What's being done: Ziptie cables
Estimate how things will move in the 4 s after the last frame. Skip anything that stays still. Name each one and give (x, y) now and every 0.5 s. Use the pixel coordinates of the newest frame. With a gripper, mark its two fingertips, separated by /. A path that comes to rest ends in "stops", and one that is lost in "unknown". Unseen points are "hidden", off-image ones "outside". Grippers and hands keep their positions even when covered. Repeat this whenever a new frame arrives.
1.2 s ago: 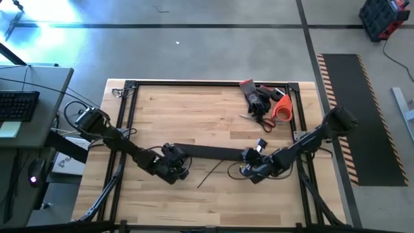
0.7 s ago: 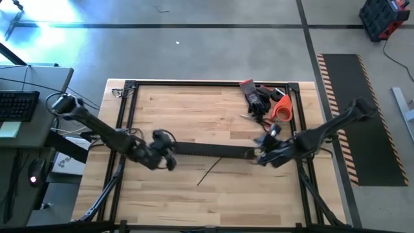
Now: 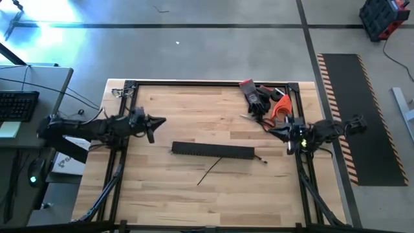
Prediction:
robot's left gripper: (166, 120)/(166, 120) (166, 126)/(166, 126) (166, 129)/(166, 129) (166, 133)/(166, 133) (165, 132)/(165, 132) (163, 129)/(163, 129) (163, 129)/(163, 129) (163, 135)/(163, 135) (163, 137)/(163, 137)
robot's right gripper: (269, 130)/(269, 130) (261, 135)/(261, 135) stops

